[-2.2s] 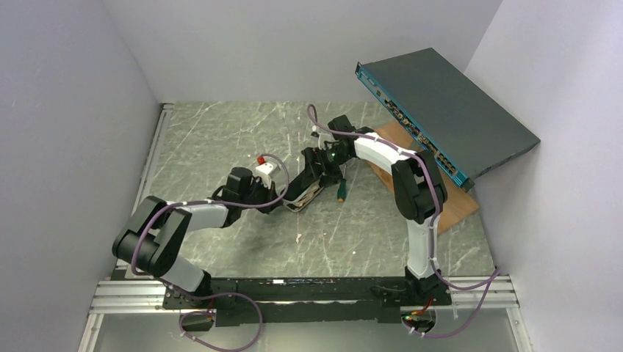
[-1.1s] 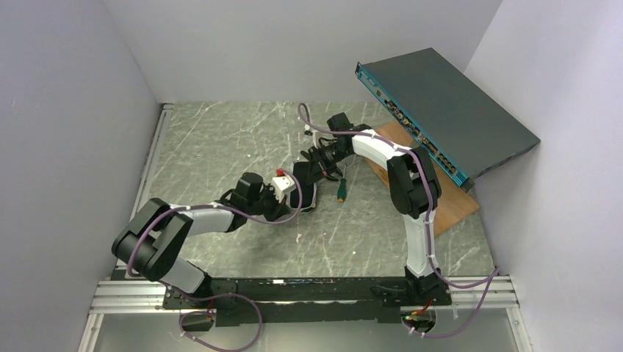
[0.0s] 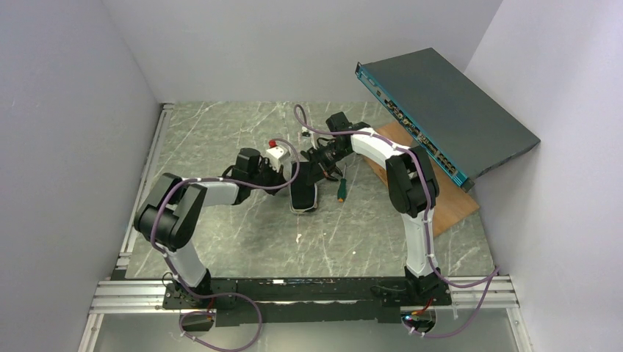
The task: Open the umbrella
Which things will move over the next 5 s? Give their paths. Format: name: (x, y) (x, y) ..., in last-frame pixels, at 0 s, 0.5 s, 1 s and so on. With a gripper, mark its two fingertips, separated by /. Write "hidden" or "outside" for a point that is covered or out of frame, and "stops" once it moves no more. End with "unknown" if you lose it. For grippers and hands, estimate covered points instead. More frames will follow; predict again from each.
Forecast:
black zippered case with grey lining: (304, 187) (304, 187) (303, 187) (299, 187) (296, 187) (293, 187) (291, 188) (289, 187) (289, 186) (288, 184) (283, 185)
beige folding umbrella with black lining: hidden hidden hidden (303, 188) (302, 187) (301, 186) (300, 185) (296, 183) (295, 183) (294, 181) (288, 172)
robot's left gripper: (286, 182)/(286, 182) (262, 155)/(281, 166) (239, 151)/(260, 166) (243, 157)/(262, 170) (241, 171)/(260, 176) (220, 174)/(240, 173) (224, 176)/(242, 175) (233, 170)/(249, 172) (234, 167)/(255, 171) (228, 167)/(250, 171) (225, 166)/(248, 171)
robot's right gripper: (309, 185)/(309, 185) (309, 183)/(310, 183) (308, 183)/(312, 182) (291, 182)/(297, 177) (277, 188)/(285, 183) (265, 195)/(278, 183) (256, 185)/(268, 172) (282, 154)/(295, 145) (286, 177)/(302, 169) (295, 180)/(296, 180) (286, 172)/(288, 171)

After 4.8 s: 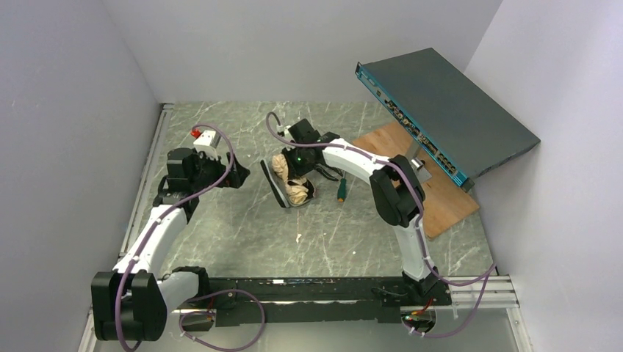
black zippered case with grey lining: (286, 183) (277, 188) (277, 188) (277, 188) (245, 190) (197, 196) (188, 199) stops
beige folding umbrella with black lining: (291, 179) (283, 160) (334, 109) (348, 101) (342, 104) (335, 114) (317, 141) (297, 156) (296, 118) (290, 111) (287, 113)
robot's left gripper: (226, 167)/(248, 171) (233, 161)/(254, 170) (270, 159)/(285, 177) (306, 155)/(317, 177) (278, 184)/(285, 206) (217, 182)/(230, 201) (220, 171)/(235, 189) (227, 146)/(246, 166) (256, 149)/(273, 164) (269, 145)/(288, 154) (278, 143)/(288, 147)
robot's right gripper: (292, 176)/(294, 175) (285, 156)/(287, 155) (337, 108)/(340, 108) (350, 97)/(354, 97) (345, 101)/(348, 100) (337, 112)/(340, 112) (318, 137)/(320, 136) (299, 157)/(300, 156) (299, 101)/(302, 102) (292, 111)/(294, 112) (291, 110)/(293, 111)

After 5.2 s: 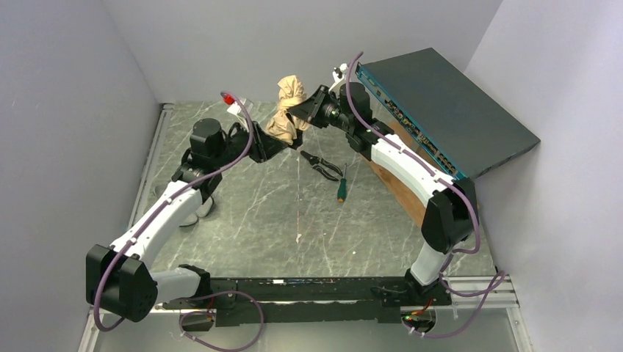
beige folding umbrella with black lining: (286, 112) (290, 84) (302, 71) (294, 96) (283, 128) (278, 154) (275, 162) (276, 163) (276, 162) (282, 162) (286, 169)
robot's left gripper: (285, 143)/(287, 144) (292, 181)/(292, 181) (281, 215)/(280, 218) (273, 173)/(282, 205) (244, 135)/(262, 155) (250, 141)/(264, 158) (263, 151)/(266, 155) (268, 155)/(269, 156) (269, 155)/(270, 156) (248, 155)/(257, 174) (253, 174)/(257, 190)
robot's right gripper: (291, 110)/(293, 111) (298, 72)/(300, 73) (313, 40)/(315, 41) (302, 78)/(304, 79) (286, 106)/(288, 106) (273, 130)/(273, 128) (268, 147)/(269, 143) (282, 164)/(289, 139) (272, 171)/(275, 162) (282, 163)/(284, 157) (281, 185)/(280, 179)

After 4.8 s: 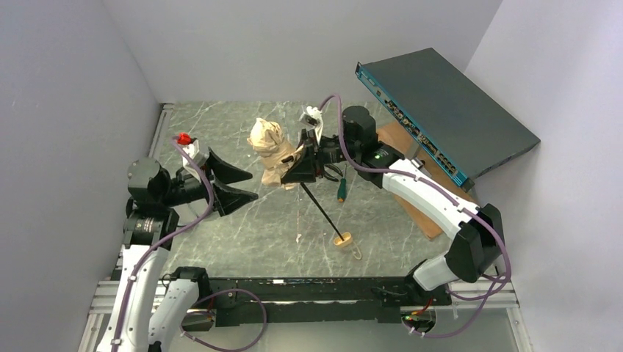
beige folding umbrella with black lining: (286, 167) (286, 174) (290, 170) (294, 165) (299, 162) (295, 172) (292, 175) (293, 174) (297, 170) (299, 167) (287, 187)
robot's left gripper: (251, 175)/(257, 194) (259, 173)/(261, 184) (263, 171)/(264, 173) (262, 171)/(262, 171) (262, 189)/(262, 193) (255, 168)/(264, 186) (268, 167)/(271, 172) (271, 170)/(271, 170) (278, 189)/(278, 189) (267, 164)/(270, 200) (263, 173)/(256, 205)
robot's right gripper: (281, 178)/(280, 172) (282, 186)/(281, 179) (281, 189)/(281, 182) (279, 183)/(280, 176) (292, 165)/(296, 161) (289, 181)/(290, 175) (285, 186)/(286, 180) (285, 184)/(287, 178) (297, 162)/(302, 158) (294, 170)/(298, 166) (282, 196)/(283, 191)

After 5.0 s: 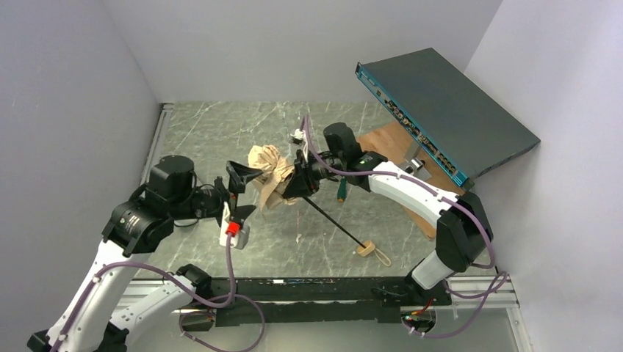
beige folding umbrella with black lining: (287, 187) (278, 192) (280, 192) (277, 209) (264, 179) (266, 145) (275, 139) (283, 139) (285, 149) (281, 174) (286, 170)
robot's left gripper: (263, 172)/(256, 205) (273, 181)/(255, 199) (269, 181)/(267, 183) (256, 204)/(256, 204) (233, 195)/(233, 195) (232, 158)/(232, 158) (262, 166)/(262, 166) (264, 163)/(265, 166) (202, 128)/(225, 137) (193, 137)/(218, 139) (203, 139)/(226, 145)
robot's right gripper: (282, 195)/(284, 190) (274, 203)/(275, 198) (277, 199)/(279, 194) (276, 144)/(285, 121) (317, 62)/(347, 32) (326, 92)/(350, 72) (283, 117)/(295, 99) (273, 113)/(273, 112) (279, 107)/(280, 106) (289, 117)/(290, 115) (281, 124)/(282, 122)

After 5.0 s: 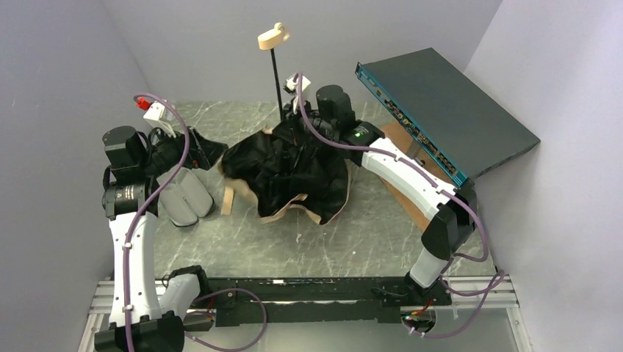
beige folding umbrella with black lining: (286, 169) (277, 165) (290, 147) (282, 138) (281, 162) (269, 171) (274, 170) (275, 169) (275, 171) (282, 163) (271, 163)
robot's left gripper: (203, 139)/(226, 145) (204, 138)/(227, 143) (206, 137)/(228, 143) (208, 138)/(230, 145) (217, 139)/(233, 147) (247, 145)/(258, 151) (225, 128)/(244, 136) (268, 126)/(279, 136) (253, 110)/(270, 117) (241, 102)/(256, 119) (281, 161)/(287, 171)
robot's right gripper: (276, 128)/(278, 126) (282, 119)/(283, 118) (300, 94)/(302, 93) (288, 93)/(290, 92) (274, 128)/(275, 126) (262, 140)/(263, 138) (271, 139)/(271, 136) (270, 139)/(271, 136) (272, 138)/(273, 136) (291, 113)/(293, 111) (282, 98)/(284, 97)

